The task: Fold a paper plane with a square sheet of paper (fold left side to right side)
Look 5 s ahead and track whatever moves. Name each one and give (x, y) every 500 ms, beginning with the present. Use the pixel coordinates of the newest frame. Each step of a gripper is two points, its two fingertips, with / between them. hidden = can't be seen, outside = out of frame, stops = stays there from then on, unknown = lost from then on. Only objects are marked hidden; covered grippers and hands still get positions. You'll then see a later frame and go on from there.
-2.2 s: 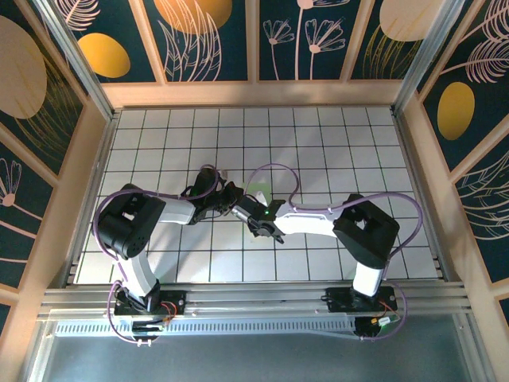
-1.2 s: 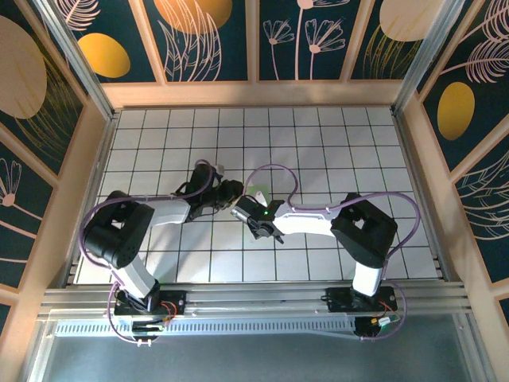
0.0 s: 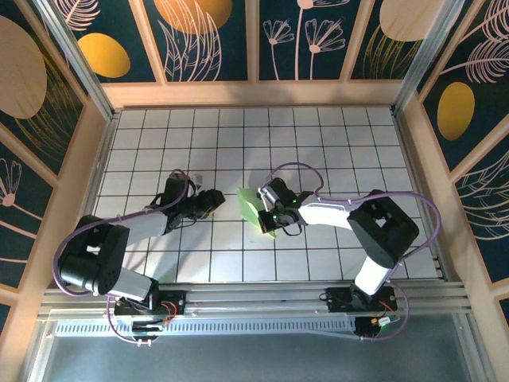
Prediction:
robot's left gripper: (219, 205)/(225, 199) (227, 209)/(233, 204) (238, 214)/(244, 209) (245, 212)/(251, 207) stops
robot's right gripper: (263, 224)/(263, 224) (263, 225)/(263, 225) (262, 228)/(262, 228) (261, 227)/(261, 227) (261, 227)/(261, 227) (257, 224)/(264, 223) (258, 211)/(265, 212) (258, 215)/(261, 216) (259, 215)/(260, 215) (263, 215)/(263, 215) (265, 215)/(265, 215)

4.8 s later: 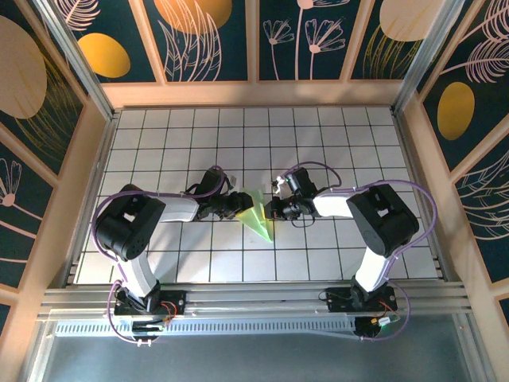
robot's left gripper: (245, 210)/(252, 205) (245, 210)/(252, 205) (245, 210)/(252, 205) (245, 210)/(252, 205) (245, 210)/(252, 205) (245, 210)/(252, 205) (243, 199)/(251, 194) (259, 202)/(261, 201) (254, 208)/(255, 207) stops
robot's right gripper: (264, 215)/(264, 215) (265, 214)/(266, 214) (266, 215)/(266, 215) (265, 214)/(265, 214) (265, 213)/(265, 213) (265, 214)/(266, 214) (265, 214)/(265, 214) (265, 214)/(265, 214) (265, 214)/(265, 214) (265, 214)/(265, 214) (264, 205)/(268, 205)

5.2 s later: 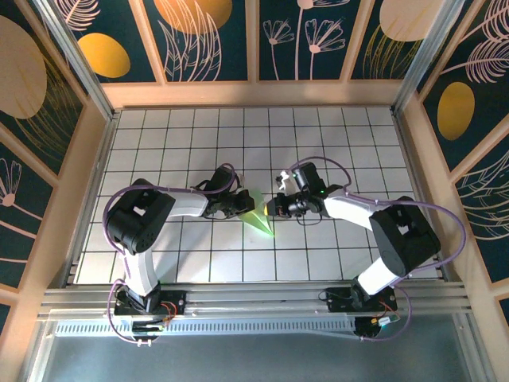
robot's right gripper: (265, 213)/(266, 213) (263, 228)/(263, 228) (265, 232)/(265, 232) (266, 233)/(266, 233) (267, 234)/(267, 234) (268, 235)/(268, 235) (268, 235)/(268, 235) (270, 238)/(271, 238) (268, 227)/(268, 227) stops

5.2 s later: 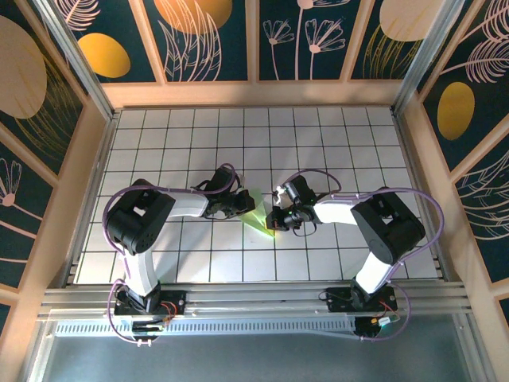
robot's left gripper: (252, 208)/(253, 207) (252, 204)/(252, 204) (260, 213)/(260, 213) (259, 212)/(259, 212) (255, 208)/(255, 208) (244, 194)/(244, 194) (227, 178)/(227, 178) (249, 193)/(249, 193) (254, 204)/(254, 204) stops
robot's right gripper: (267, 227)/(267, 227) (267, 227)/(267, 227) (267, 227)/(267, 227) (267, 228)/(267, 228) (267, 227)/(267, 227) (264, 225)/(264, 225) (264, 225)/(264, 225) (264, 225)/(264, 225) (264, 225)/(264, 225) (263, 223)/(264, 223) (257, 222)/(257, 222)

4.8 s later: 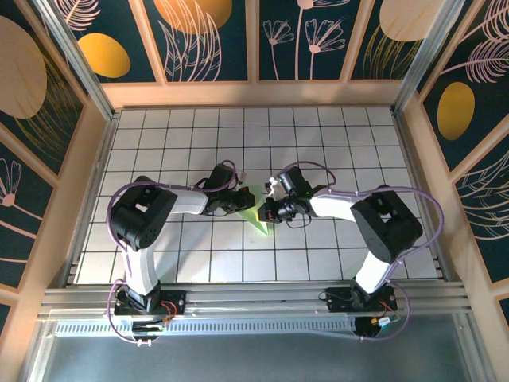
robot's right gripper: (258, 219)/(258, 219) (259, 223)/(259, 223) (259, 224)/(259, 224) (262, 229)/(263, 229) (264, 232)/(264, 232) (265, 235)/(265, 235) (270, 241)/(270, 241) (261, 222)/(262, 222) (256, 218)/(256, 218) (260, 225)/(260, 225) (271, 232)/(275, 232)

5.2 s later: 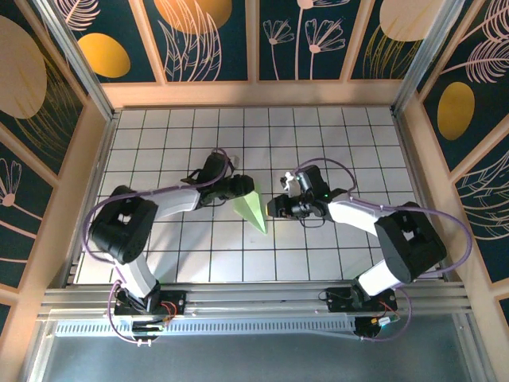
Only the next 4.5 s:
green folded paper: (250, 205) (256, 187) (262, 169) (263, 155) (249, 157) (251, 145) (252, 133) (256, 135) (258, 135) (259, 150)
robot's left gripper: (245, 188)/(252, 186) (225, 185)/(234, 182) (212, 178)/(223, 171) (224, 146)/(231, 145) (248, 150)/(252, 150) (251, 147)/(251, 147) (251, 132)/(251, 132) (256, 135)/(256, 135) (240, 130)/(247, 131) (178, 138)/(194, 134)
robot's right gripper: (267, 212)/(274, 213) (257, 206)/(263, 207) (256, 202)/(256, 202) (267, 157)/(267, 157) (261, 160)/(261, 160) (262, 159)/(262, 159) (272, 157)/(278, 151) (262, 155)/(264, 151) (265, 147)/(265, 147) (267, 146)/(267, 146)

